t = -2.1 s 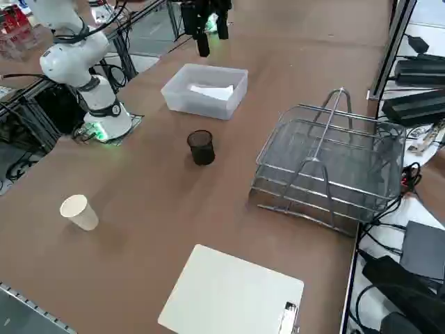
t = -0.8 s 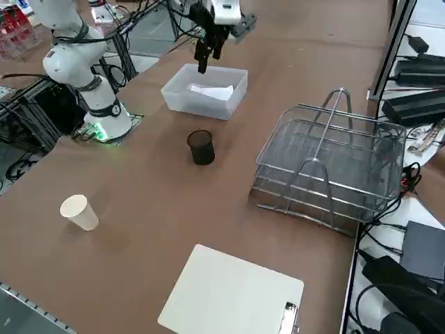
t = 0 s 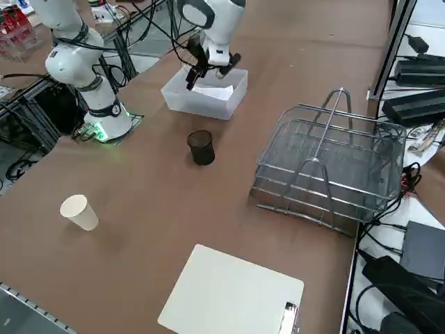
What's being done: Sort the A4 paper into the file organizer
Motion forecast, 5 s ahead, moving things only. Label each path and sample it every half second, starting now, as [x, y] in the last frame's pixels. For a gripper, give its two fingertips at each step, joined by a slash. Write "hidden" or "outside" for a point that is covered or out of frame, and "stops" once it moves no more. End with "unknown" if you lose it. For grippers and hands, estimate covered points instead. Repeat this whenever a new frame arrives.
white A4 paper sheet: [208, 95] [208, 95] [208, 95] [208, 95] [208, 94] [209, 91] [214, 86] [231, 76] [244, 81] [251, 100] [260, 105]
gripper: [189, 88]/[202, 76] [192, 92]/[204, 81] [191, 95]/[201, 86] [191, 96]/[198, 89] [192, 94]/[195, 91] [191, 91]/[191, 90] [200, 74]/[200, 74] [214, 51]/[214, 51] [224, 53]/[224, 52] [243, 69]/[244, 69] [260, 62]/[260, 61]

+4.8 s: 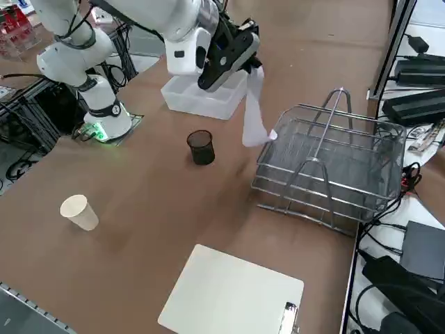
white A4 paper sheet: [255, 110] [265, 100] [274, 89] [288, 82] [288, 105] [288, 127] [294, 138] [301, 145] [318, 150] [331, 153] [334, 154]
gripper: [253, 68]/[253, 67] [264, 53]/[264, 53] [271, 32]/[271, 32] [277, 23]/[277, 22] [289, 57]/[289, 56] [283, 71]/[283, 70] [265, 92]/[266, 92] [266, 110]/[266, 109] [283, 112]/[284, 112] [293, 112]/[293, 112] [300, 114]/[300, 114]

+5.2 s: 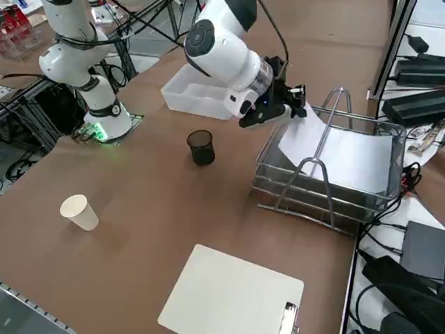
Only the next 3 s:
gripper: [299, 115]/[301, 115] [280, 118]/[302, 108] [258, 107]/[286, 90] [242, 95]/[264, 74] [229, 83]/[247, 62] [216, 62]/[232, 45] [203, 55]/[220, 39]

